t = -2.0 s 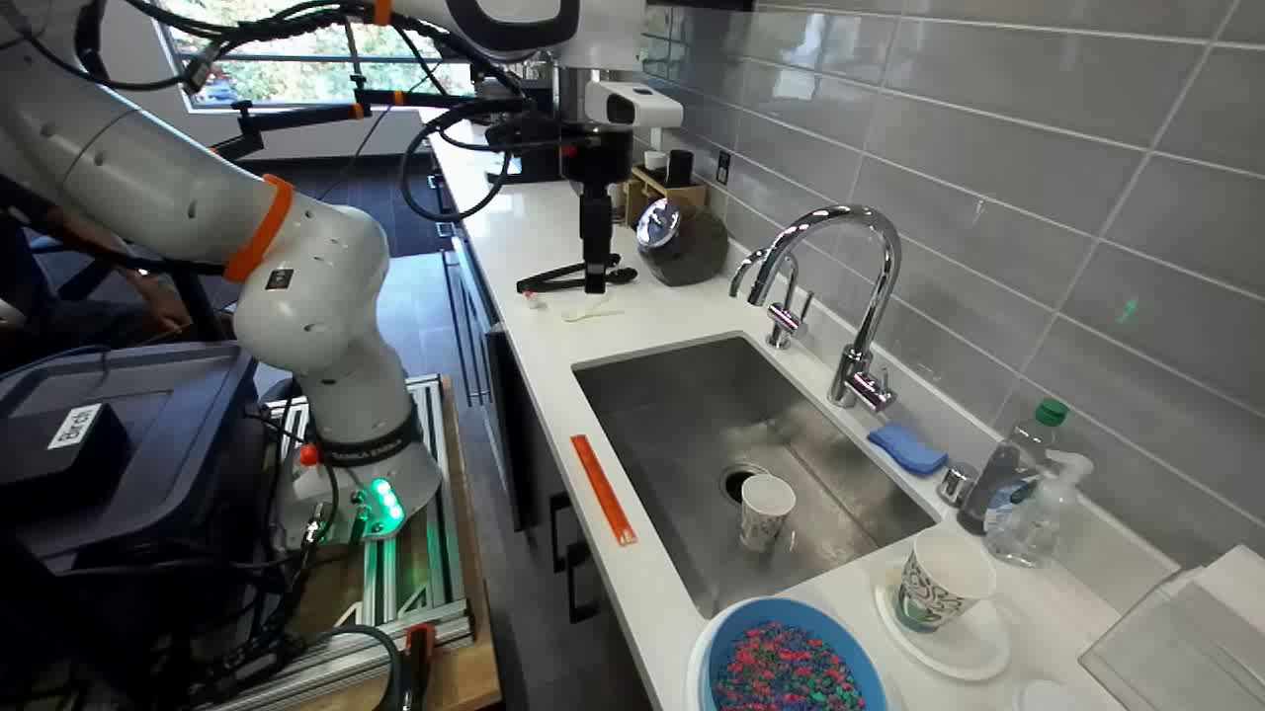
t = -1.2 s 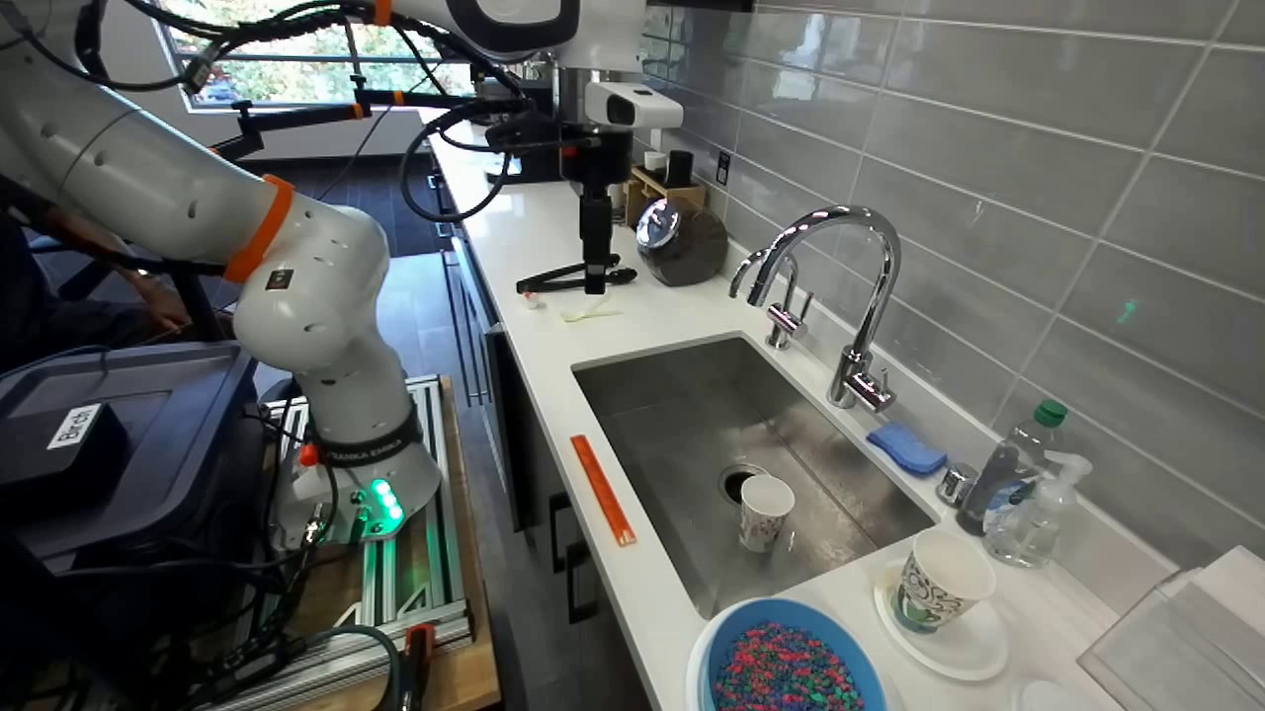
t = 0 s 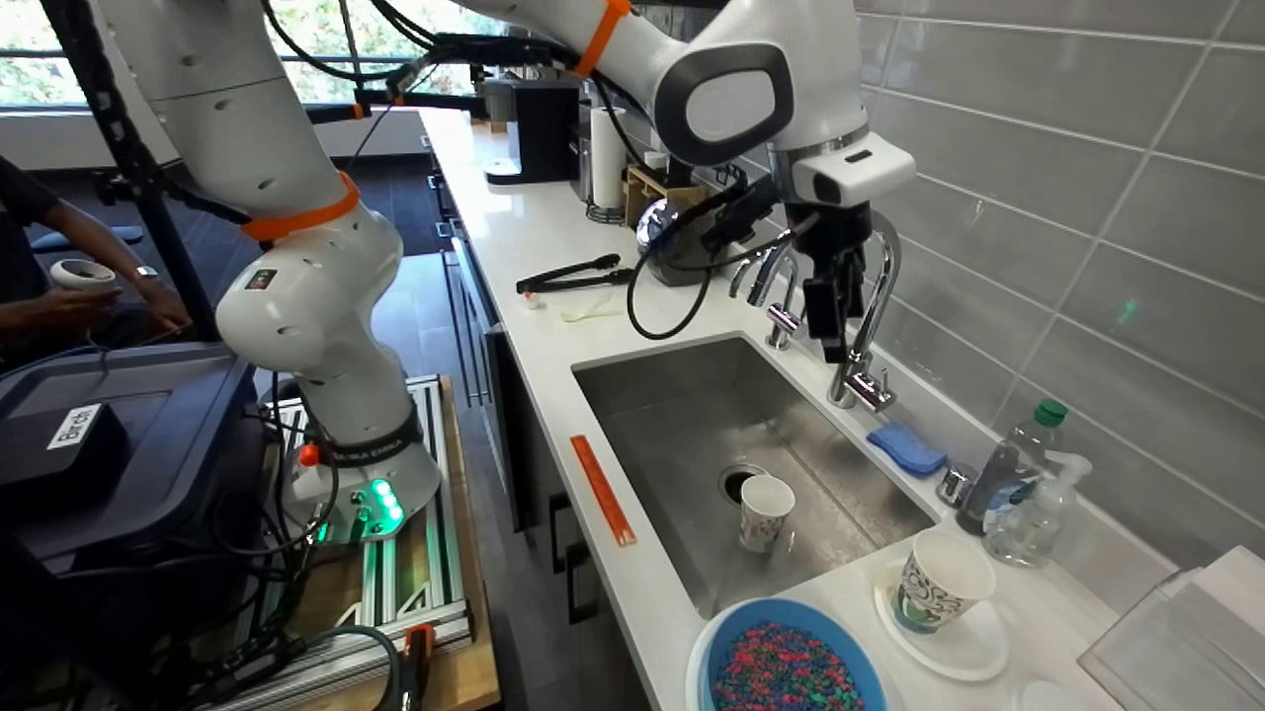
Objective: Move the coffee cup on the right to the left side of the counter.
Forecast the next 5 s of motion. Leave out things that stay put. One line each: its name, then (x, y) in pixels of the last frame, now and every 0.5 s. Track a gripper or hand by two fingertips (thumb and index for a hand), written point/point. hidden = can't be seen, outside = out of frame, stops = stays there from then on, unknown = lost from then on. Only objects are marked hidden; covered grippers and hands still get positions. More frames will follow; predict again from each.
patterned paper coffee cup: (941, 581) (941, 581) (941, 581) (941, 581) (941, 581) (941, 581) (941, 581) (941, 581) (939, 579) (951, 573) (1010, 541)
human hand on the left: (85, 290)/(117, 294) outside (44, 267)/(75, 273) (53, 291)/(83, 296) (64, 308)/(92, 312) (67, 325)/(97, 327) (67, 331)/(95, 333) (67, 330)/(95, 334) (65, 330)/(93, 334) (38, 298)/(69, 302) outside
gripper: (838, 358)/(852, 317) (845, 359)/(858, 318) (879, 421)/(899, 375) (914, 495)/(922, 442) (936, 534)/(939, 478) (949, 567)/(951, 510) (952, 604)/(954, 545) (950, 608)/(951, 575) (951, 593)/(951, 591) (960, 584)/(960, 582) (1023, 542)/(1023, 540)

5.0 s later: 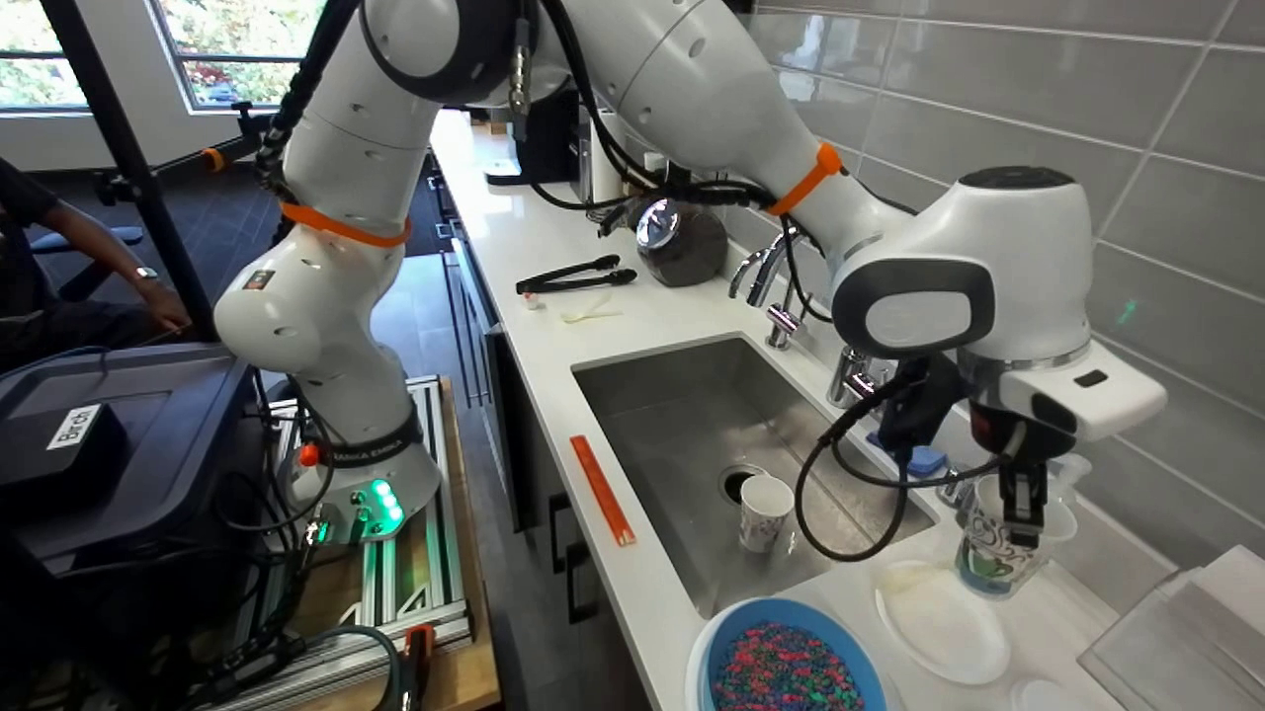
patterned paper coffee cup: (1010, 541) (928, 464) (846, 387) (750, 337) (698, 290) (680, 285) (661, 280) (644, 275) (637, 278) (653, 275) (654, 279)
human hand on the left: outside outside outside outside outside outside outside outside (10, 207)/(29, 218) (23, 220)/(51, 226) (30, 226)/(60, 232)
gripper: (1023, 542)/(1023, 540) (994, 459)/(993, 457) (863, 378)/(862, 377) (768, 318)/(767, 316) (722, 280)/(721, 279) (696, 265)/(695, 264) (696, 264)/(695, 264) (664, 260)/(662, 259) (658, 264)/(656, 264) (670, 262)/(669, 262) (670, 270)/(669, 269)

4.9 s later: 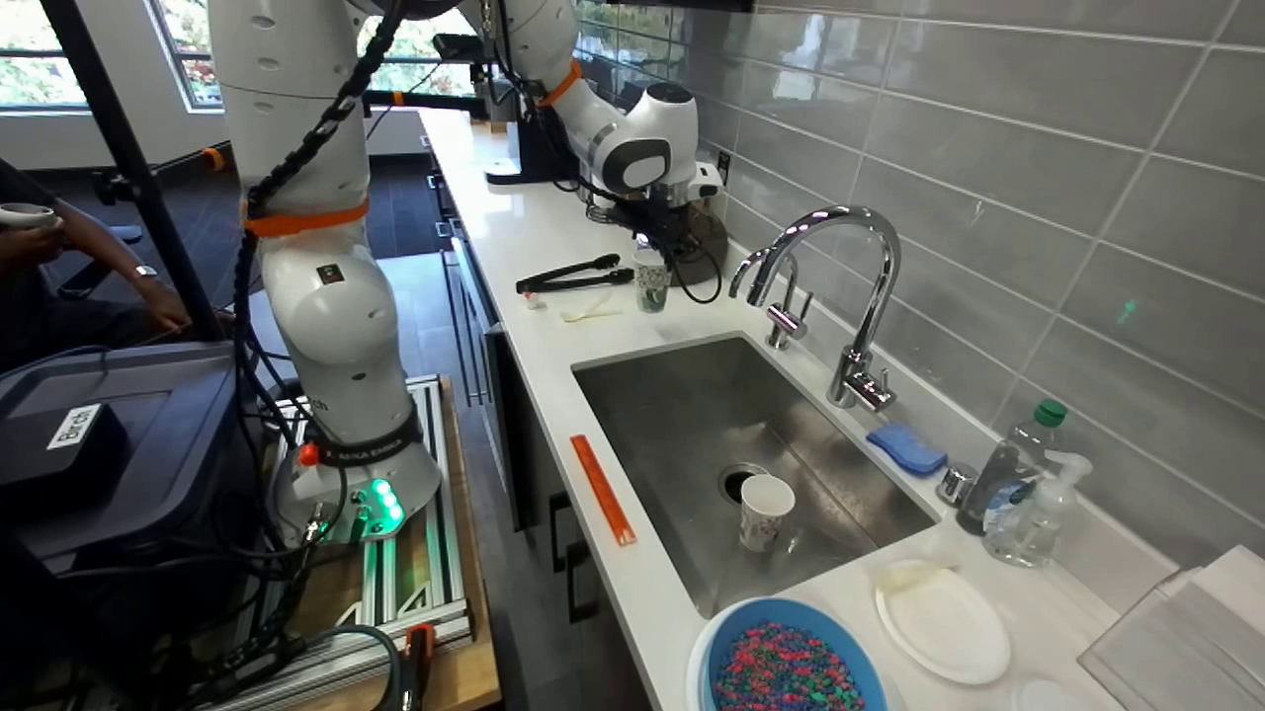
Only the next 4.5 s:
gripper: (670, 269)/(669, 268) (672, 277)/(671, 277) (672, 283)/(671, 282) (671, 288)/(670, 287) (680, 290)/(660, 281) (689, 273)/(654, 259) (686, 261)/(650, 247) (681, 280)/(645, 263) (679, 293)/(643, 274) (677, 298)/(644, 278)

